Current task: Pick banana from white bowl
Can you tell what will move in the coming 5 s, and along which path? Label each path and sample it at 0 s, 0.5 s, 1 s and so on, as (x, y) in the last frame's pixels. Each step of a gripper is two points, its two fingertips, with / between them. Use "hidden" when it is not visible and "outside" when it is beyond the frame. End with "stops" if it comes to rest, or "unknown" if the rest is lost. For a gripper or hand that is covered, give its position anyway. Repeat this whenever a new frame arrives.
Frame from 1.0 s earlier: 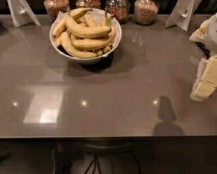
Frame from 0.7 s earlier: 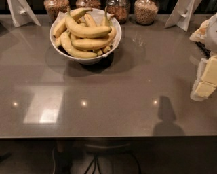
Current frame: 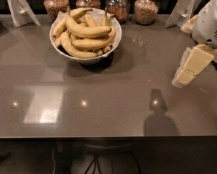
robot gripper: (179, 85)/(174, 83) (154, 76)/(150, 73) (130, 67)/(126, 64) (123, 63)/(120, 61) (116, 60)/(113, 57) (103, 51)/(100, 48) (92, 40)/(89, 38) (86, 32)/(83, 29) (81, 30)/(79, 25) (76, 32)/(75, 26) (72, 34)/(72, 27)

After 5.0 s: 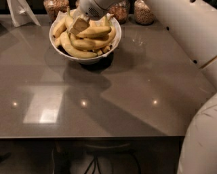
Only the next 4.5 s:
curved yellow banana: (85, 29) (85, 29) (85, 29) (85, 29) (85, 29) (86, 28) (92, 23) (101, 21) (110, 24) (118, 28)
robot gripper: (72, 34)/(72, 27) (74, 35)/(74, 28) (76, 37)/(77, 28) (77, 38)/(79, 29) (79, 38)/(81, 29) (82, 37)/(84, 28) (88, 32)/(89, 24) (97, 30)/(98, 22) (106, 33)/(106, 25) (114, 36)/(114, 28)

